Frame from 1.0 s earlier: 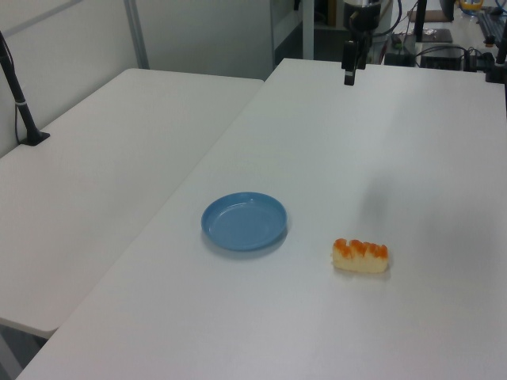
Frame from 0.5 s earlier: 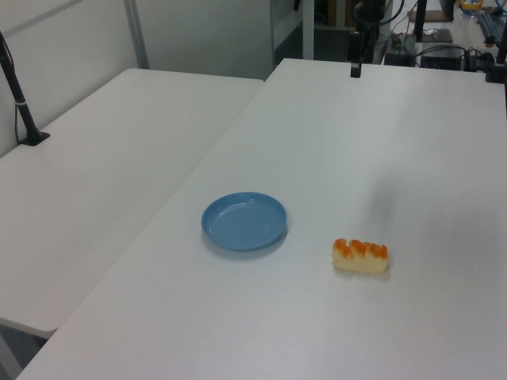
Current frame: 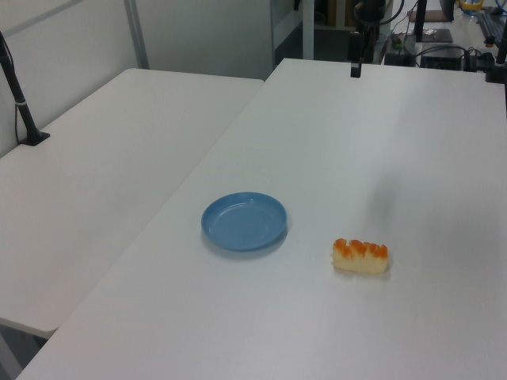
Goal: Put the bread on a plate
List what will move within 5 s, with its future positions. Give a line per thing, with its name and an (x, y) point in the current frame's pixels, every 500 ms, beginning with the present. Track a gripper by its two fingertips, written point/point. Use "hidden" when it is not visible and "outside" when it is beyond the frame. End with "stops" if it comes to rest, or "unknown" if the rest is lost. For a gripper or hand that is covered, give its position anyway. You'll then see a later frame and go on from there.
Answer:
bread roll with orange topping: (360, 256) (360, 256) (360, 256) (360, 256) (360, 256) (360, 256) (360, 256) (360, 258) (353, 252) (307, 206) (269, 198)
gripper: (368, 62)/(356, 76) (368, 62)/(356, 76) (366, 66)/(355, 81) (357, 82)/(349, 97) (332, 128)/(328, 145) (326, 179)/(326, 201) (337, 223)/(339, 249) (353, 244)/(357, 273) (355, 256)/(357, 270) (307, 206)/(305, 214) (266, 197)/(261, 206)

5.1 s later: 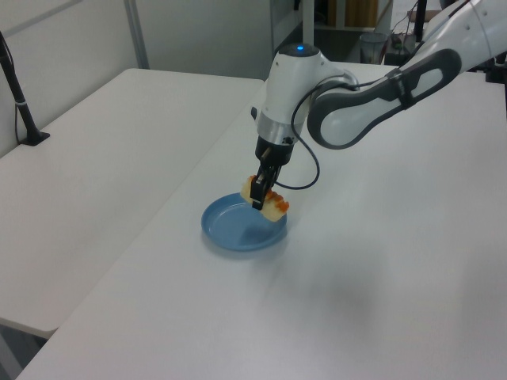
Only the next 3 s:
bread roll with orange topping: (265, 199) (256, 212) (249, 219) stops
gripper: (264, 198)/(258, 207) (258, 199)/(246, 213) (262, 185)/(246, 203) (312, 128)/(297, 147) (337, 87)/(322, 103) (339, 81)/(324, 97) (344, 74)/(329, 90)

